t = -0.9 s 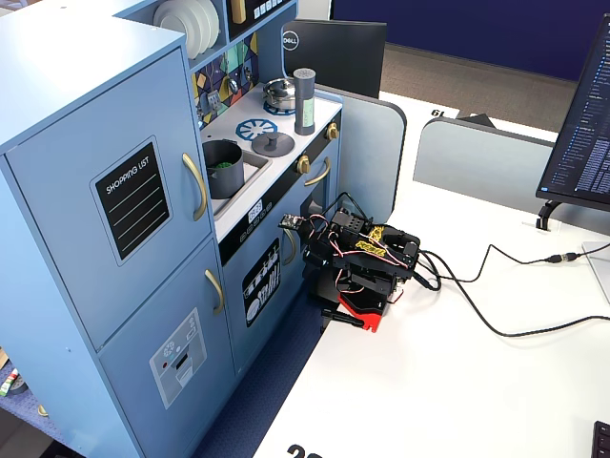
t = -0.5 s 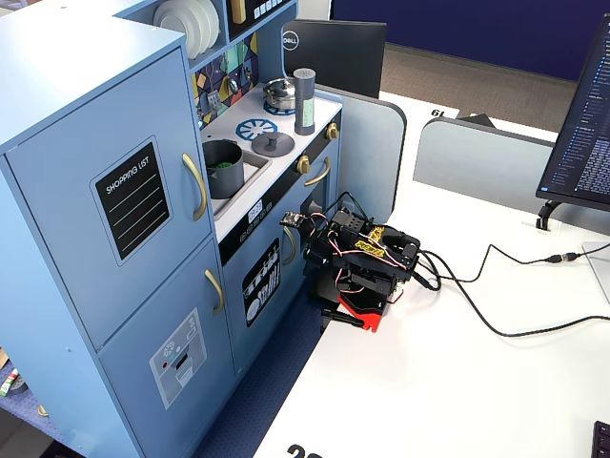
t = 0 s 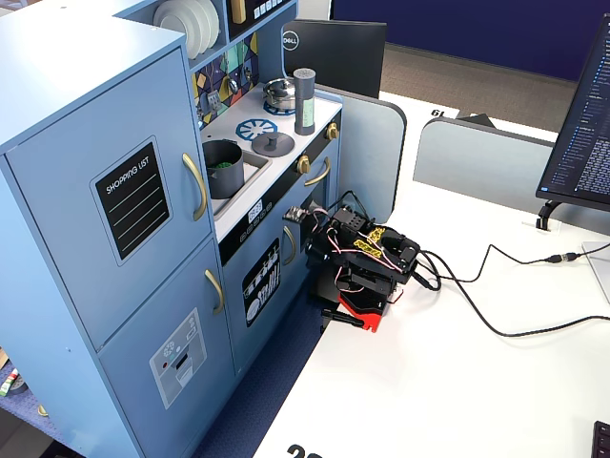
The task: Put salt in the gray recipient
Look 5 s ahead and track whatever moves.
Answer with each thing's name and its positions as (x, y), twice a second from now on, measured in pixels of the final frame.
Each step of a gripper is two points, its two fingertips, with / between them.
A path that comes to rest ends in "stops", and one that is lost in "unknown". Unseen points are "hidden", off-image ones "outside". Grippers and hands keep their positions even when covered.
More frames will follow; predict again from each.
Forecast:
gray salt shaker: (304, 101) (304, 101) (304, 101) (304, 101) (303, 101) (293, 101) (255, 104) (227, 102) (213, 109) (209, 106) (209, 107)
black robot gripper: (307, 267)/(311, 269) (322, 191)/(328, 192) (297, 129)/(329, 127) (287, 111)/(321, 105) (282, 100)/(313, 97) (278, 95)/(299, 95) (243, 88)/(258, 102) (218, 82)/(219, 115) (218, 96)/(199, 122) (214, 94)/(197, 119) (214, 94)/(197, 120)

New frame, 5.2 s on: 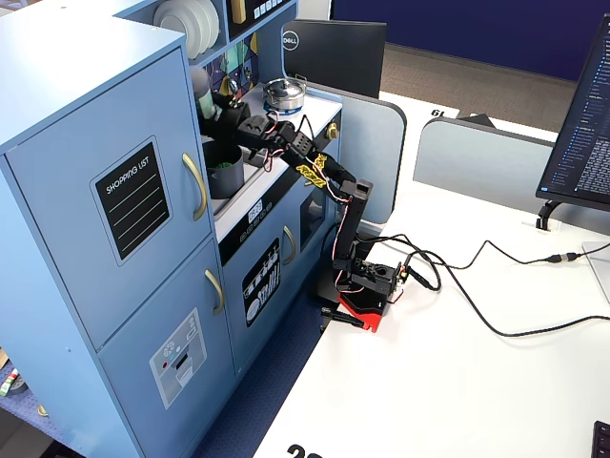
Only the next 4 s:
gray salt shaker: (209, 107) (211, 117) (241, 91) (289, 82) (299, 94) (300, 99) stops
black robot gripper: (213, 94)/(197, 120) (207, 97)/(200, 130) (226, 79)/(244, 98) (272, 78)/(298, 77) (283, 89)/(307, 87) (283, 97)/(309, 93) (279, 118)/(313, 101) (286, 175)/(308, 168) (295, 239)/(301, 250)

